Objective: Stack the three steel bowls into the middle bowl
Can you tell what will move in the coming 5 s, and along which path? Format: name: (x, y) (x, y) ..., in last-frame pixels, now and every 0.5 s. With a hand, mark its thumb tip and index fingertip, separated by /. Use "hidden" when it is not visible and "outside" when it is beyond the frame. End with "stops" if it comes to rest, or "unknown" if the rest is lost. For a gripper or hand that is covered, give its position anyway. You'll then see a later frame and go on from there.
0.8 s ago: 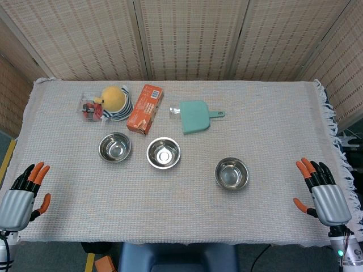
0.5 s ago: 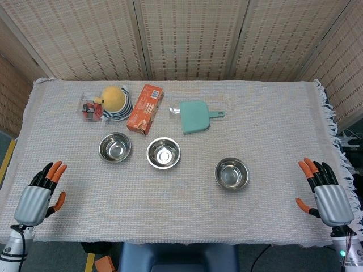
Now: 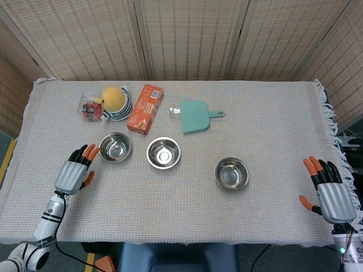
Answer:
steel bowl: (115, 147) (115, 148) (118, 148) (133, 144) (156, 142) (166, 151) (165, 154) stops
steel bowl: (231, 173) (231, 173) (231, 173) (231, 173) (231, 173) (231, 173) (231, 173) (231, 173) (231, 173) (213, 161) (180, 152)
left robot hand: (92, 172)/(99, 148) (106, 161)/(109, 144) (115, 154)/(116, 140) (126, 150)/(128, 135) (148, 146)/(151, 132) (155, 161)/(165, 141) (147, 175)/(158, 153) (90, 185)/(96, 159) (73, 186)/(75, 159) (71, 185)/(73, 157) (67, 182)/(67, 154)
right robot hand: (300, 196)/(304, 159) (301, 196)/(305, 159) (302, 196)/(306, 159) (303, 197)/(308, 160) (305, 198)/(311, 161) (307, 198)/(312, 161) (294, 204)/(294, 167) (259, 199)/(250, 166) (229, 180)/(225, 159) (211, 167)/(206, 145) (179, 158)/(174, 137)

